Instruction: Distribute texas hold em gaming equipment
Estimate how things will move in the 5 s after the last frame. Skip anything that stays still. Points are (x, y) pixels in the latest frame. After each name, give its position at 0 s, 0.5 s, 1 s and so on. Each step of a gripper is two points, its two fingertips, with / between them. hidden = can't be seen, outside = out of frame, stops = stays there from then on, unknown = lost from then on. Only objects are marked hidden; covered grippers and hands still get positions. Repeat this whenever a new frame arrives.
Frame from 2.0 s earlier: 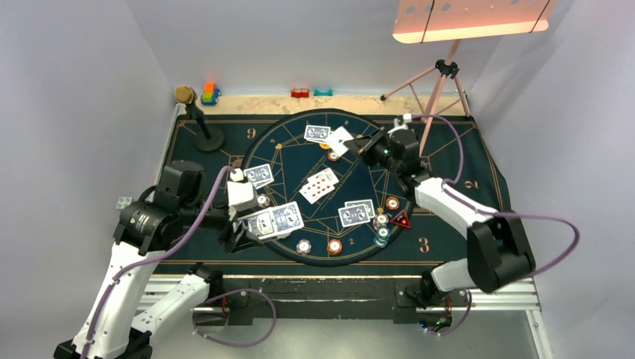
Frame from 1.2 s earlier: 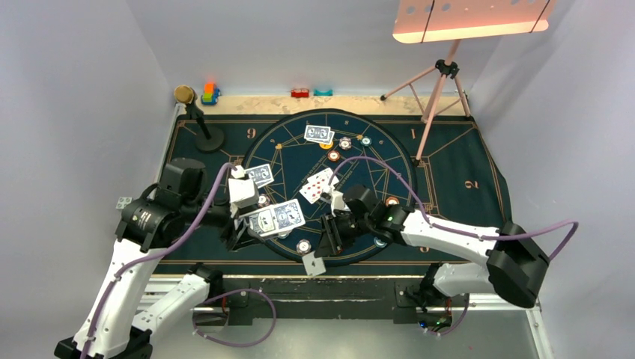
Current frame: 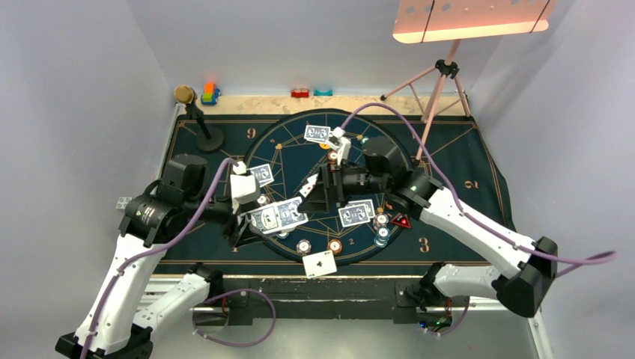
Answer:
blue-backed playing card: (291, 212) (292, 212) (293, 212) (296, 209) (303, 204) (313, 190) (321, 177) (317, 184) (314, 196) (313, 201) (313, 201)
right gripper: (297, 207)/(301, 212) (288, 211)/(291, 215) (292, 211)/(294, 215) (300, 207)/(301, 210) (310, 198)/(311, 201) (321, 185)/(322, 188) (326, 172)/(327, 175) (319, 179)/(321, 182) (318, 190)/(321, 193) (319, 190)/(326, 194) (315, 177)/(323, 182)

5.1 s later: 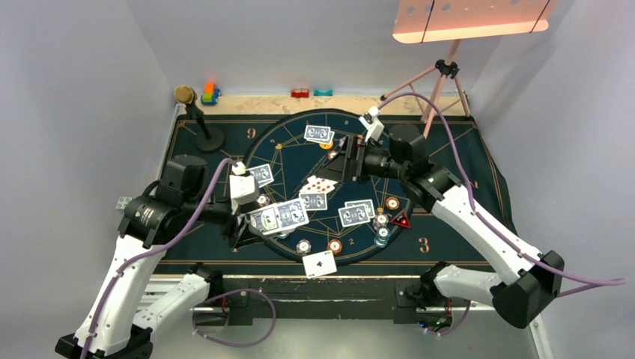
blue-backed card deck: (273, 218) (273, 218) (274, 216) (274, 216) (274, 216) (274, 218) (275, 221) (277, 219) (279, 215) (281, 209) (281, 206)
blue-backed playing card: (291, 213) (291, 213) (292, 212) (298, 206) (309, 193) (322, 174) (314, 192) (313, 197) stops
left gripper: (262, 238)/(254, 211) (262, 238)/(254, 211) (264, 236)/(256, 209) (264, 236)/(256, 209) (264, 236)/(256, 209) (264, 237)/(256, 210) (266, 240)/(258, 213) (267, 238)/(259, 211) (269, 234)/(262, 207) (271, 227)/(264, 201) (271, 223)/(265, 198)
right gripper: (315, 173)/(322, 178) (287, 207)/(290, 212) (287, 213)/(289, 217) (298, 205)/(300, 208) (315, 189)/(316, 192) (326, 172)/(327, 175) (318, 187)/(320, 190) (318, 176)/(326, 180) (300, 185)/(306, 190) (282, 196)/(286, 201) (272, 203)/(274, 207)

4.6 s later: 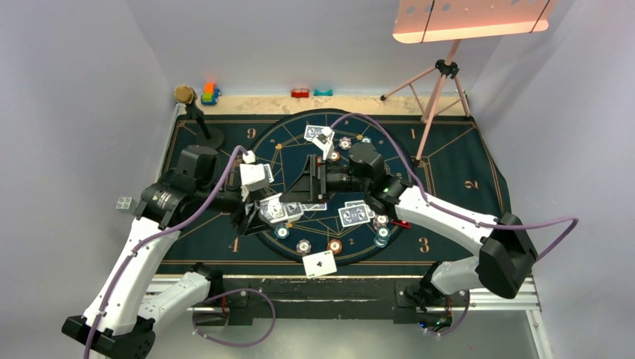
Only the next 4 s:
blue-backed card deck: (281, 208) (282, 206) (297, 211) (309, 247) (308, 265) stops
left gripper: (271, 226)/(264, 200) (270, 223)/(264, 197) (262, 217)/(256, 195) (252, 206)/(254, 180) (247, 197)/(252, 169) (240, 179)/(244, 150) (241, 183)/(245, 157) (239, 183)/(243, 160) (237, 183)/(241, 164)
right gripper: (280, 197)/(283, 202) (272, 203)/(274, 207) (297, 205)/(300, 209) (307, 239)/(314, 242) (325, 223)/(338, 225) (382, 150)/(397, 156) (400, 167)/(408, 174) (404, 169)/(413, 175) (409, 171)/(418, 176)

